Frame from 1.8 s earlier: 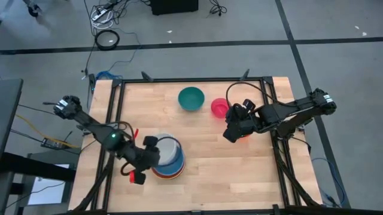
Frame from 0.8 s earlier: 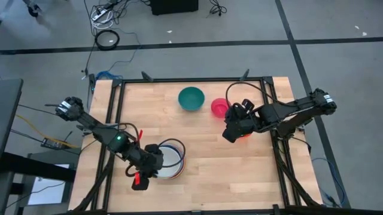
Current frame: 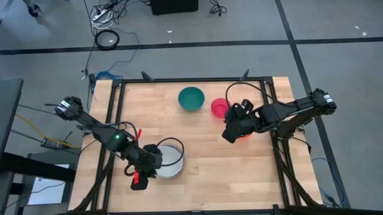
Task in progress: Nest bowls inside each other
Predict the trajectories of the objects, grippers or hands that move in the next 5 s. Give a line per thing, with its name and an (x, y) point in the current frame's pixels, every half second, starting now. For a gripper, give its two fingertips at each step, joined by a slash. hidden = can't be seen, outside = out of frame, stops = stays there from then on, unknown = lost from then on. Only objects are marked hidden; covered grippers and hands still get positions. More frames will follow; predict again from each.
white bowl: (168, 161) (169, 159) (172, 154) stops
teal bowl: (191, 99) (191, 99) (191, 99) (191, 99) (191, 99) (191, 99) (191, 99) (193, 98) (194, 96) (184, 115) (181, 136)
blue bowl: (168, 161) (170, 158) (173, 155) (175, 153) hidden hidden hidden hidden hidden hidden hidden
large red bowl with cream rim: (168, 162) (168, 162) (172, 158) (174, 155) stops
robot's left gripper: (156, 175)/(155, 178) (158, 171)/(157, 174) (160, 169)/(159, 172) (158, 174)/(157, 177) (151, 141)/(151, 144) (148, 132)/(149, 135) stops
robot's right gripper: (224, 121)/(229, 115) (224, 121)/(228, 115) (224, 121)/(228, 114) (222, 119)/(226, 113) (197, 105)/(200, 100) (187, 110)/(188, 104) (192, 112)/(192, 106) (192, 112)/(193, 107) (192, 110)/(192, 110) (180, 126)/(180, 126) (186, 154)/(186, 154)

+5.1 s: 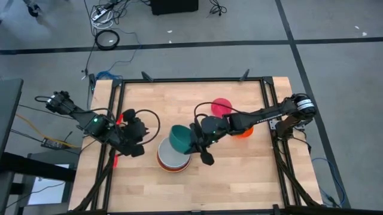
teal bowl: (182, 139) (178, 144) (176, 147) stops
pink bowl: (221, 108) (221, 108) (221, 108) (221, 108) (221, 108) (221, 108) (221, 108) (221, 107) hidden (184, 134) (179, 146)
robot's right gripper: (185, 154)/(185, 154) (181, 159)/(181, 157) (183, 163)/(182, 158) (187, 156)/(186, 151) (206, 123)/(208, 118) (214, 118)/(216, 113) (213, 120)/(216, 113) (215, 116)/(215, 116) (212, 115)/(212, 115) (187, 142)/(187, 142) (184, 155)/(184, 155)

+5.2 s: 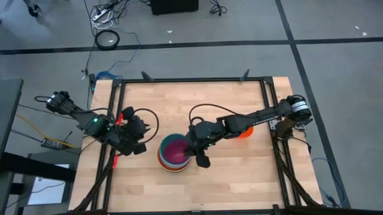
small orange bowl: (242, 127) (242, 127) (242, 127) (242, 127) hidden (239, 125) (231, 122) (194, 132) (180, 145) (175, 149) (176, 149)
robot's right gripper: (184, 156)/(184, 153) (205, 142)/(206, 137) (229, 133)/(230, 128) (237, 137)/(239, 133) (237, 138)/(239, 134) (238, 139)/(238, 138) (230, 135)/(230, 135) (192, 145)/(192, 145) (183, 159)/(183, 159) (182, 159)/(182, 156) (188, 148)/(188, 144)

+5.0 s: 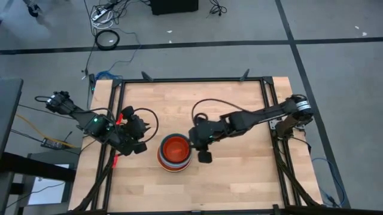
robot's left gripper: (149, 124)/(150, 127) (154, 125)/(155, 128) (159, 105)/(159, 109) (142, 83)/(143, 86) (123, 86)/(124, 90) (121, 96)/(122, 99) (131, 103)/(131, 106) (138, 112)/(138, 115) (147, 115)/(147, 118) stops
robot's right gripper: (188, 148)/(188, 144) (202, 141)/(200, 136) (219, 115)/(217, 110) (244, 97)/(242, 92) (253, 106)/(252, 101) (258, 110)/(257, 105) (250, 113)/(249, 108) (238, 119)/(237, 114) (236, 119)/(235, 115) (246, 116)/(245, 111) (256, 118)/(255, 113)

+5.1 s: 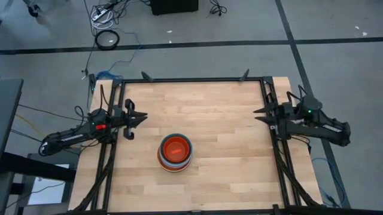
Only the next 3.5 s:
robot's right gripper: (255, 117)/(254, 112) (244, 122)/(243, 118) (239, 125)/(238, 121) stops

